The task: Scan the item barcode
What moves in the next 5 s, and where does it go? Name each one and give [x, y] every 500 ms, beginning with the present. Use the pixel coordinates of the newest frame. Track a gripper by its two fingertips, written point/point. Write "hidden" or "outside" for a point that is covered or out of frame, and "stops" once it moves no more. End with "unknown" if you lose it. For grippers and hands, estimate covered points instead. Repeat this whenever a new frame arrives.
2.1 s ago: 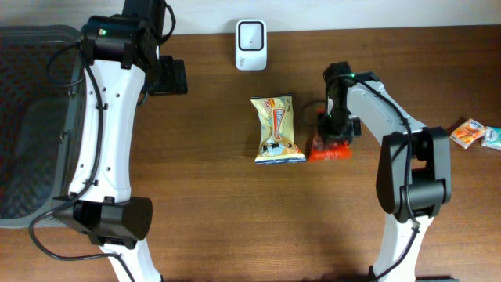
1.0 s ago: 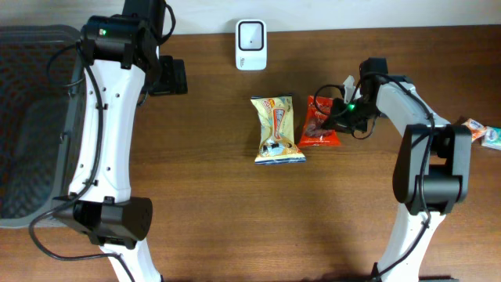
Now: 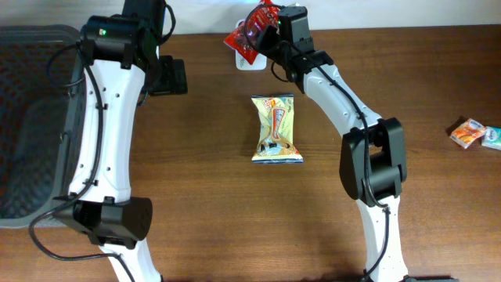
red snack packet: [253, 30] [361, 85] [468, 141] [490, 155] [489, 159] stops
yellow snack bag: [276, 129] [276, 129] [276, 129] [272, 130] [268, 132] [265, 133] [265, 138] [265, 141] [266, 144] [266, 148] [258, 137]
right gripper: [258, 44]/[261, 36] outside outside outside outside [267, 130]/[265, 114] [259, 118]/[266, 114] [263, 124]/[264, 118] [264, 129]/[263, 121] [254, 124]/[261, 122] [254, 122]/[261, 119]

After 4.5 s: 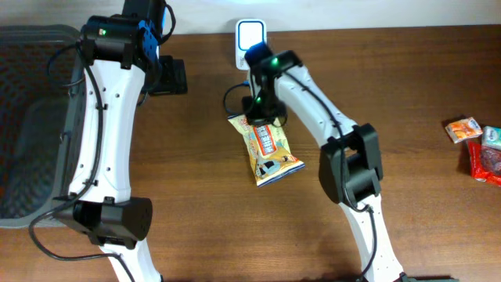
yellow snack bag: [266, 148] [258, 137] [250, 126] [244, 115] [240, 103] [250, 68] [296, 42] [443, 98] [487, 141] [487, 146] [487, 146]
right gripper: [254, 124]/[261, 122] [254, 122]/[261, 119] [255, 120]/[260, 115] [255, 116]/[259, 110] [252, 104]/[256, 98] [260, 74]/[263, 68] [305, 47]/[308, 42] outside outside outside [399, 207]/[470, 191]

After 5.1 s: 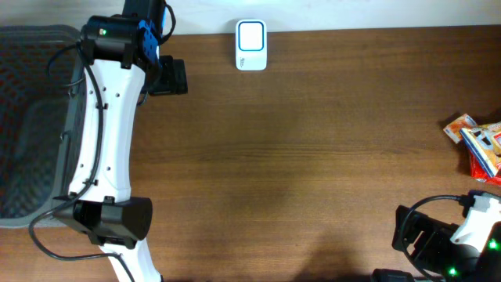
left gripper: [141, 61]/[141, 94] [141, 61]/[141, 94] [141, 61]/[141, 94] [141, 61]/[141, 94] [141, 61]/[141, 94] [131, 61]/[133, 95] [127, 102]/[146, 123] [126, 152]/[164, 156] [124, 174]/[170, 172] stops
right gripper: [399, 207]/[470, 191] [372, 188]/[429, 177] [348, 173]/[395, 166] [343, 172]/[386, 166] stops

